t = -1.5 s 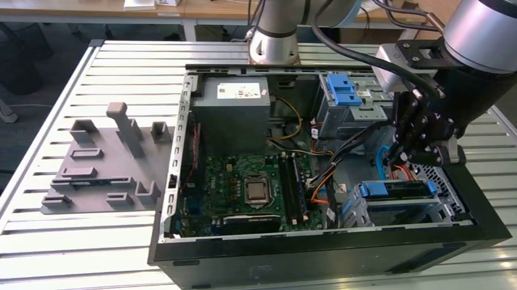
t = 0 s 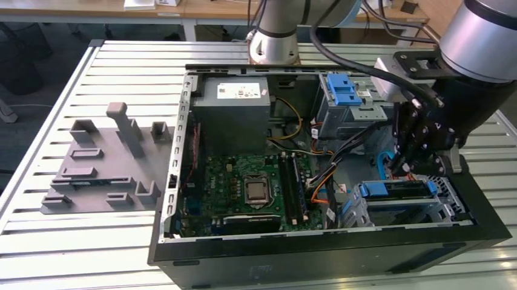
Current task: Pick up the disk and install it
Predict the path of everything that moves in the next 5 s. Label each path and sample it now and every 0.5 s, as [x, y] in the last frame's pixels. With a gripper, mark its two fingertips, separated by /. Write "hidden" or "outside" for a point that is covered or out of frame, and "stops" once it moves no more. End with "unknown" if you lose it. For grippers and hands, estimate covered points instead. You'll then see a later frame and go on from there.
gripper: [397, 169]/[398, 173] [397, 174]/[398, 177] [399, 174]/[400, 178] [399, 175]/[401, 179] [400, 178]/[401, 182] stops

